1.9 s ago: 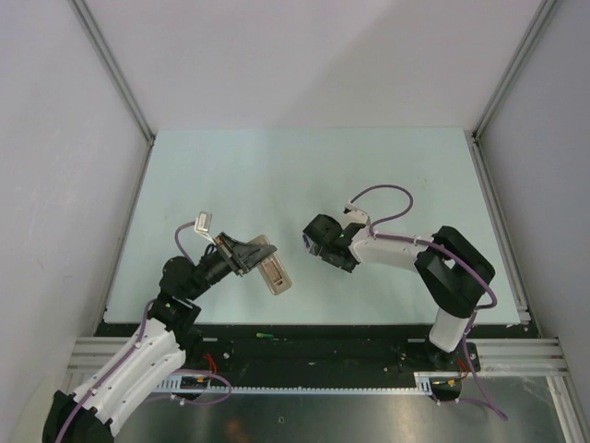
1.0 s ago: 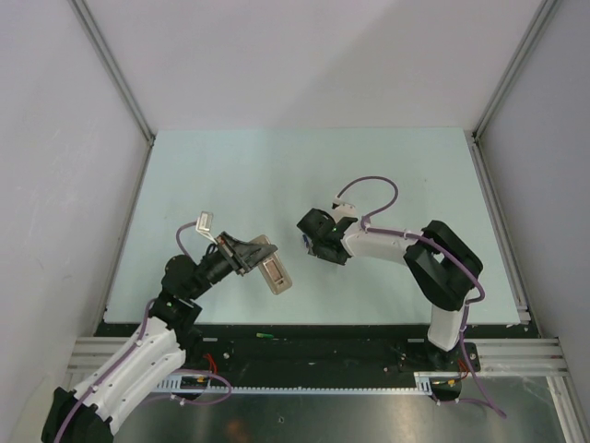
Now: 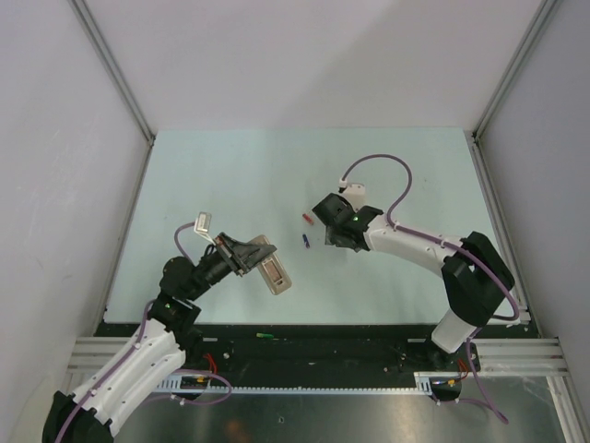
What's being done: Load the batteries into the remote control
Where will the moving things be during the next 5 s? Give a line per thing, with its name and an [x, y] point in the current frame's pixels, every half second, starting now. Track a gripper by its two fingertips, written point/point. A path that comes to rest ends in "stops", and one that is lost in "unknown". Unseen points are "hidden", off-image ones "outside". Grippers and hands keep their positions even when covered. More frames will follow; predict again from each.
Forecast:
red battery: [308, 219] [283, 236] [269, 245] hidden hidden hidden hidden hidden hidden [340, 240] hidden
robot's right gripper: [337, 237]/[355, 238] [296, 236]/[316, 233] [261, 233]/[279, 225] [262, 257]/[275, 247] [259, 252]/[260, 251] [296, 231]/[296, 231] [321, 248]/[321, 248] [332, 256]/[333, 255] [329, 258]/[332, 252] [330, 219]/[353, 210] [323, 228]/[348, 235]

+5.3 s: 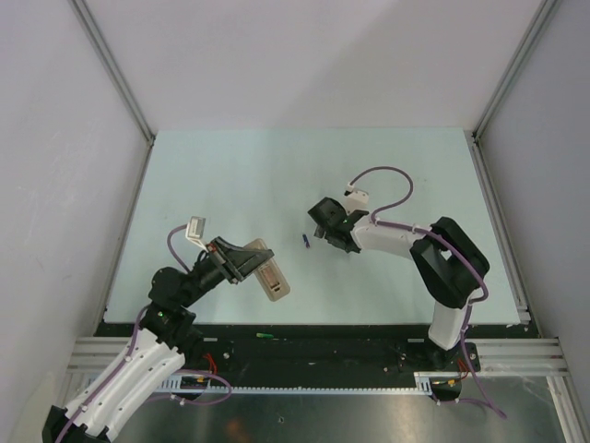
robot's right gripper: [327, 231]/[353, 240] [337, 224]/[362, 233] [334, 221]/[357, 227] [335, 222]/[356, 227] [337, 222]/[355, 227] [340, 222]/[353, 226] [331, 226]/[344, 223] [319, 246]/[327, 235] [320, 259]/[326, 248] [320, 258]/[327, 248] [320, 258]/[330, 243]

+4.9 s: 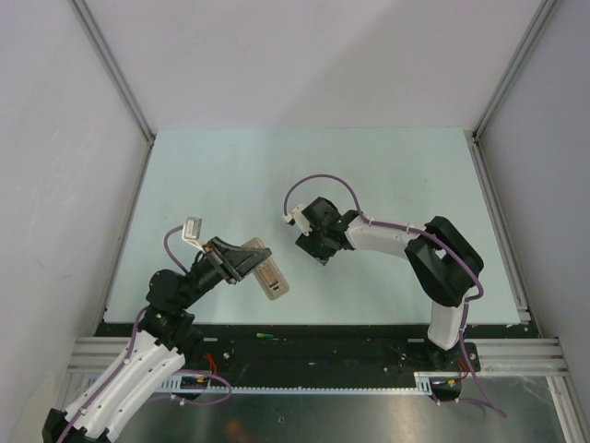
beige remote control: [266, 269] [266, 269] [266, 270] [266, 271] [267, 273] [267, 273] [266, 274] [268, 273] [273, 268] [278, 260] [283, 254]
red battery: hidden hidden [324, 252] [324, 252] hidden hidden hidden hidden hidden hidden [287, 266]
robot's left gripper: [269, 248]/[270, 248] [270, 248]/[270, 249] [270, 250]/[271, 250] [269, 251]/[270, 251] [270, 253]/[271, 253] [271, 253]/[271, 254] [270, 253]/[270, 254] [270, 254]/[271, 255] [276, 242]/[278, 241] [286, 234]/[289, 233] [289, 232]/[291, 232]
robot's right gripper: [320, 258]/[330, 243] [310, 242]/[332, 220] [330, 221]/[331, 222] [321, 248]/[331, 252] [319, 253]/[329, 259] [320, 253]/[326, 256] [323, 255]/[326, 257] [333, 263]/[333, 263] [336, 255]/[336, 255] [303, 285]/[303, 285] [296, 270]/[296, 270]

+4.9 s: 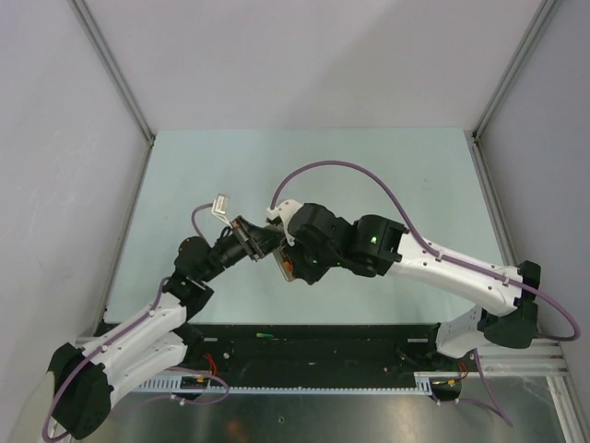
red battery: [288, 268] [284, 258] [282, 252] [287, 255] [289, 259] [287, 257] [287, 258] [288, 261] stops
robot's right gripper: [296, 271]/[296, 271] [290, 262]/[290, 262] [291, 260]/[291, 260] [297, 258]/[297, 258] [298, 265]/[298, 265] [293, 265]/[293, 265] [294, 262]/[294, 262] [297, 266]/[297, 266] stops

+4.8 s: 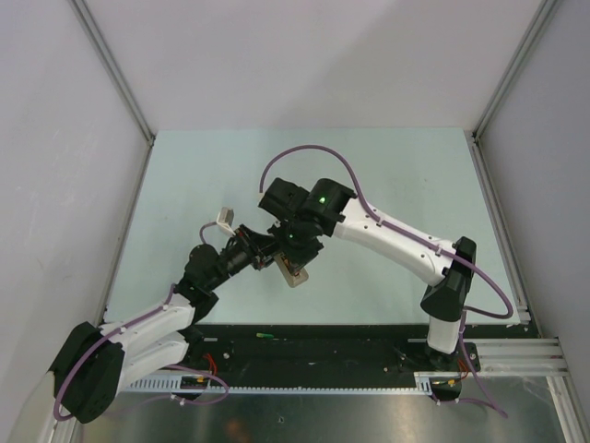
robot's right gripper: [295, 269]/[295, 269] [293, 266]/[293, 266] [292, 265]/[292, 265] [292, 266]/[293, 266] [290, 268]/[293, 266] [289, 267]/[293, 265] [288, 263]/[289, 263] [287, 263]/[288, 263] [286, 261]/[287, 261] [282, 262]/[283, 261] [277, 261]/[278, 261]

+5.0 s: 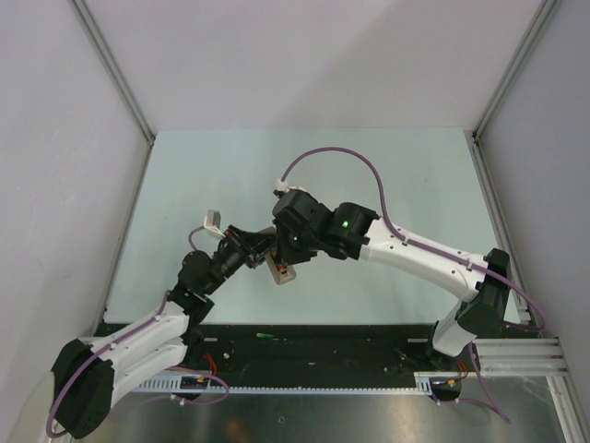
robot's left gripper: [282, 236]/[282, 233] [279, 234]/[279, 231] [279, 236]/[279, 234] [280, 238]/[280, 235] [280, 238]/[280, 235] [282, 239]/[282, 236] [282, 238]/[282, 235] [283, 239]/[283, 236] [294, 240]/[293, 237] stops
robot's right gripper: [277, 261]/[278, 260] [276, 259]/[277, 259] [274, 261]/[278, 261] [266, 267]/[275, 265] [269, 261]/[278, 259] [271, 260]/[280, 258] [278, 256]/[289, 254] [290, 251]/[311, 246] [295, 279]/[320, 261] [291, 282]/[312, 262] [287, 281]/[306, 261]

